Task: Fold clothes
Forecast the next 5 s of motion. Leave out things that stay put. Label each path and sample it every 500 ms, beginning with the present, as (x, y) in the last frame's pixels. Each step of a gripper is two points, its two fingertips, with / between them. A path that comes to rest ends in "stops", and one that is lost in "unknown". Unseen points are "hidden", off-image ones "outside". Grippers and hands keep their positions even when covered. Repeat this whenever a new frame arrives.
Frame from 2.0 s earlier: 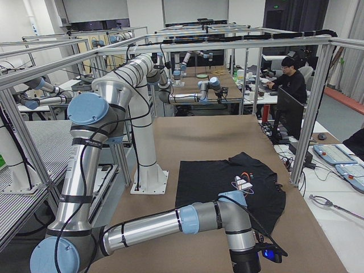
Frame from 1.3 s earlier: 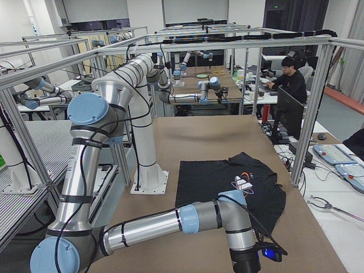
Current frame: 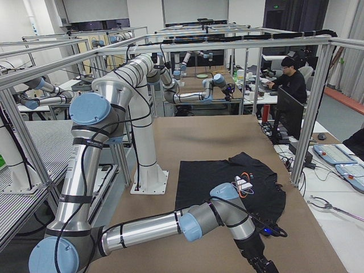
left gripper: (273, 272)/(279, 272) outside outside outside (269, 255)/(272, 253) stops
right gripper: (227, 101)/(230, 101) (231, 108)/(233, 107) (235, 115)/(237, 115) (239, 135)/(241, 134) (242, 152)/(244, 151) (241, 152)/(243, 151) (241, 152)/(243, 152) (241, 152)/(242, 152) (241, 155)/(243, 154) (242, 159)/(243, 159) (243, 164)/(244, 163)

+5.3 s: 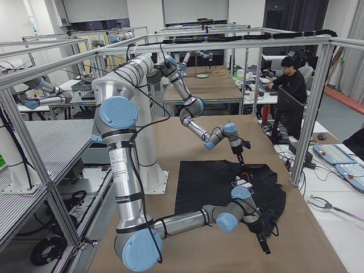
left gripper: (267, 254)/(270, 253) (268, 250)/(271, 248) (269, 246)/(271, 244) (268, 242)/(271, 240) (267, 238)/(269, 237) (265, 235)/(267, 233) (265, 226)/(266, 224) (259, 210)/(261, 208) (253, 191)/(255, 189) (244, 189)/(246, 187) (233, 190)/(235, 187)

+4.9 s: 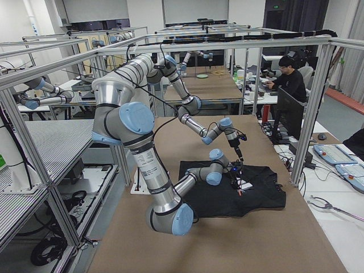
left gripper: (236, 190)/(238, 187) (220, 190)/(223, 187) (192, 198)/(194, 194) (183, 204)/(186, 200) (178, 209)/(181, 206) (175, 212)/(178, 209) (175, 213)/(178, 209) (174, 213)/(178, 210) (174, 214)/(177, 211) (173, 217)/(176, 215) (172, 220)/(174, 218)
right gripper: (241, 162)/(243, 160) (229, 161)/(231, 159) (199, 160)/(202, 159) (189, 160)/(192, 159) (184, 160)/(186, 159) (181, 160)/(183, 159) stops

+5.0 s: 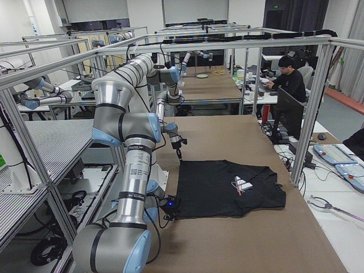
black printed T-shirt: (228, 188) (228, 188) (228, 187) (229, 186) (233, 185) (230, 181) (224, 180) (216, 182) (209, 185) (212, 184) (216, 184)
left gripper: (172, 221)/(174, 218) (172, 216)/(174, 214) (173, 212)/(175, 210) (176, 206)/(177, 204) (190, 195)/(191, 193) (184, 186)/(186, 185) (180, 183)/(182, 182) (179, 186)/(181, 184) (180, 189)/(182, 187) (200, 196)/(202, 194) (221, 203)/(222, 201)
right gripper: (180, 161)/(181, 160) (181, 159)/(182, 158) (181, 157)/(182, 156) (183, 154)/(184, 153) (194, 146)/(195, 146) (189, 138)/(190, 138) (188, 135)/(189, 135) (190, 136)/(192, 136) (194, 138)/(196, 138) (209, 143)/(211, 142) (224, 148)/(226, 147)

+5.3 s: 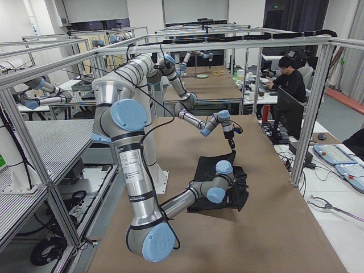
black printed T-shirt: (218, 184) (218, 185) (218, 186) (218, 187) (218, 187) (218, 187) (218, 187) (218, 187) (219, 185) (222, 181) (228, 180)
left gripper: (231, 207)/(233, 205) (230, 208)/(233, 206) (229, 209)/(234, 207) (227, 206)/(232, 205) (226, 207)/(231, 205) (225, 208)/(230, 206) stops
right gripper: (233, 151)/(234, 150) (233, 153)/(235, 152) (233, 155)/(235, 154) (219, 152)/(222, 152) (210, 154)/(214, 154) (202, 157)/(206, 157) (201, 158)/(205, 157) (200, 158)/(203, 157) (204, 156)/(207, 156) (218, 151)/(220, 151) (234, 152)/(236, 151)

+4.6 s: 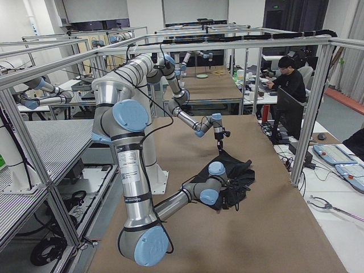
black printed T-shirt: (222, 181) (229, 180) (236, 180) (240, 179) (240, 179) (240, 179) (238, 180) (235, 181) (233, 182) (231, 183) (229, 185)
left gripper: (224, 208)/(229, 206) (223, 207)/(228, 206) (221, 206)/(226, 205) (218, 204)/(224, 203) (214, 201)/(219, 200) (209, 199)/(214, 197) (205, 197)/(209, 195) (201, 195)/(204, 193) (199, 193)/(201, 192) (200, 192)/(203, 190) (200, 191)/(204, 189)
right gripper: (220, 151)/(222, 150) (236, 152)/(238, 152) (252, 154)/(255, 153) (262, 155)/(264, 154) (260, 154)/(263, 153) (259, 154)/(261, 153) stops

